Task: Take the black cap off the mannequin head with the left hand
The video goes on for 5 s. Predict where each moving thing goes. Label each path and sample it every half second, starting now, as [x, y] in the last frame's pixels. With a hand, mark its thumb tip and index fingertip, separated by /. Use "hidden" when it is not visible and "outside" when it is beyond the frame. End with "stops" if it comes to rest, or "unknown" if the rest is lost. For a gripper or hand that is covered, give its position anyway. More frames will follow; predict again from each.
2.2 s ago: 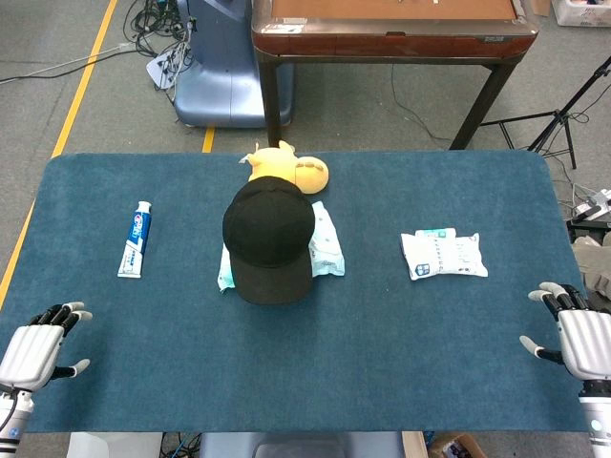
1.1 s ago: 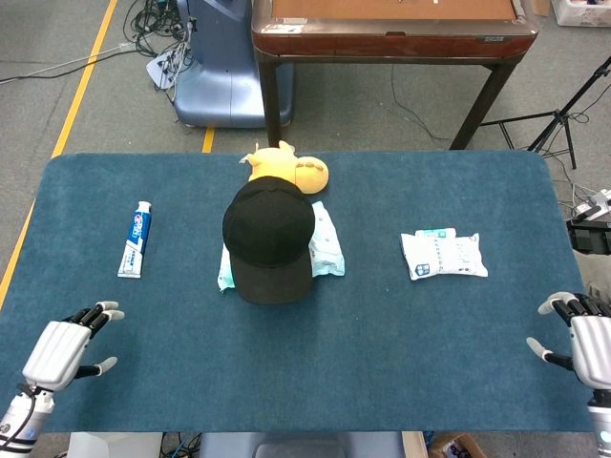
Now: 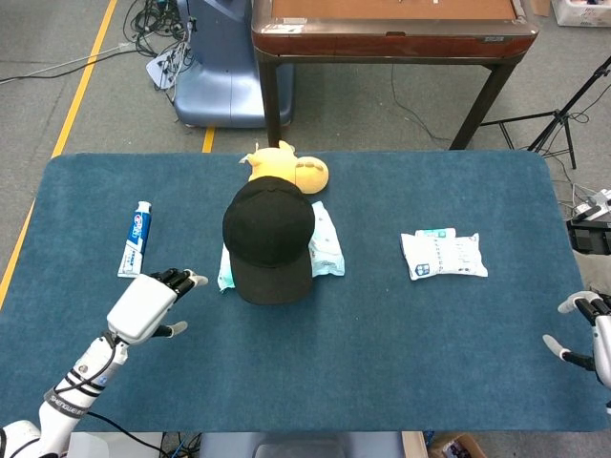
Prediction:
left robot hand: [186, 324]/[206, 281] [209, 320]/[226, 281] [221, 318]/[245, 281] [234, 316]/[259, 281] [227, 312]/[253, 277] [226, 310]/[253, 276] [239, 311]/[269, 271] [252, 305]/[277, 266] [263, 302]/[282, 266] [262, 297]/[277, 272] [259, 298]/[274, 278]

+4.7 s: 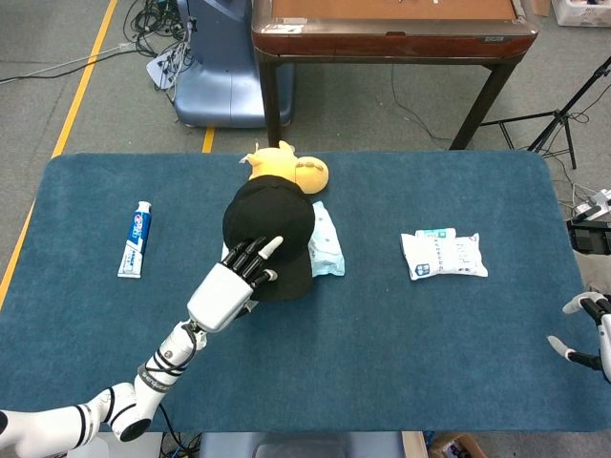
black baseball cap: [268, 238] [266, 239] [267, 235] [268, 231] [268, 229] [269, 224] [272, 213] [277, 209] [277, 202] [268, 199] [252, 203]
white mannequin head: hidden hidden hidden hidden [270, 232] [271, 229] [274, 221] [277, 219] [278, 215] [272, 214] [263, 219]
left robot hand: [260, 299]/[275, 277] [259, 298]/[273, 279] [264, 290]/[275, 272] [268, 281]/[278, 264] [271, 277]/[280, 260] [271, 269]/[280, 253] [268, 259]/[277, 243] [272, 255]/[281, 239] [274, 248]/[283, 234] [264, 244]/[272, 229] [248, 243]/[254, 230]

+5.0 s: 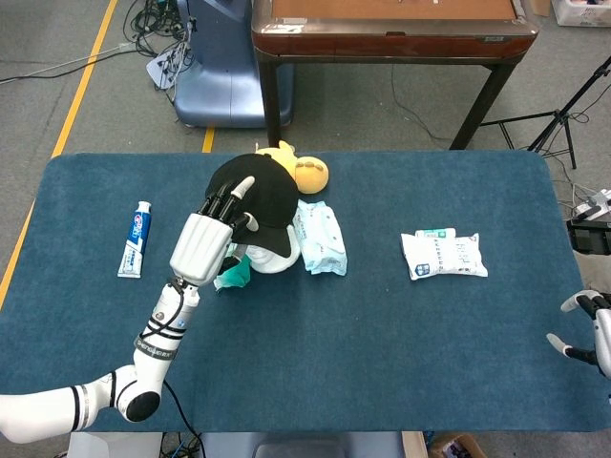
black baseball cap: [252, 203] [256, 209] [263, 218] [267, 218] [271, 214] [276, 211] [275, 209] [273, 206] [277, 193] [273, 198] [271, 205]
white mannequin head: [263, 219] [264, 223] [267, 228] [269, 229] [270, 231] [272, 231] [271, 231] [272, 229] [274, 220] [272, 224] [268, 232]
left robot hand: [248, 243]/[254, 230] [250, 245]/[257, 233] [256, 247]/[262, 236] [263, 247]/[267, 237] [270, 241]/[274, 231] [273, 233]/[277, 225] [270, 232]/[275, 223] [266, 227]/[271, 219] [257, 224]/[263, 211] [257, 223]/[261, 213] [262, 219]/[264, 212]

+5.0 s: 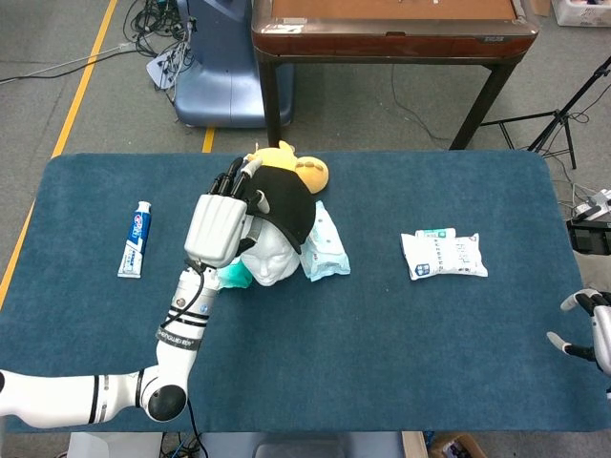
black baseball cap: [271, 205] [275, 196] [269, 190] [250, 177] [230, 173] [200, 181] [197, 198] [180, 199] [147, 229] [136, 248] [121, 263]
left robot hand: [262, 219]/[264, 212] [264, 205]/[266, 199] [243, 182]/[249, 176] [209, 169]/[210, 157] [184, 163]/[183, 150] [171, 163]/[171, 151] [171, 175]/[176, 168] [155, 188]/[162, 180] [117, 213]/[124, 204] [104, 241]/[111, 233] [81, 271]/[89, 261]
right robot hand: [548, 333]/[562, 308] [548, 333]/[562, 308] [548, 333]/[562, 308] [547, 333]/[561, 308] [546, 333]/[560, 308] [545, 333]/[559, 308] [543, 333]/[556, 308] [542, 333]/[555, 308] [538, 333]/[550, 308] stops

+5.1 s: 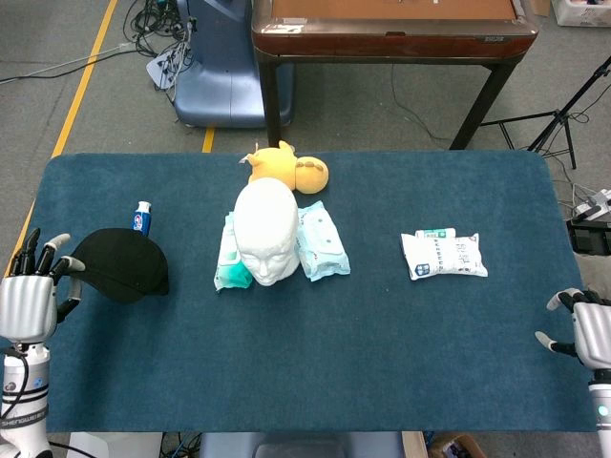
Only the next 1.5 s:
black baseball cap: [118, 265] [114, 288] [106, 310] [113, 332]
left robot hand: [76, 277]/[84, 267] [68, 316]/[77, 303] [58, 356]/[65, 323] [56, 396]/[72, 330]

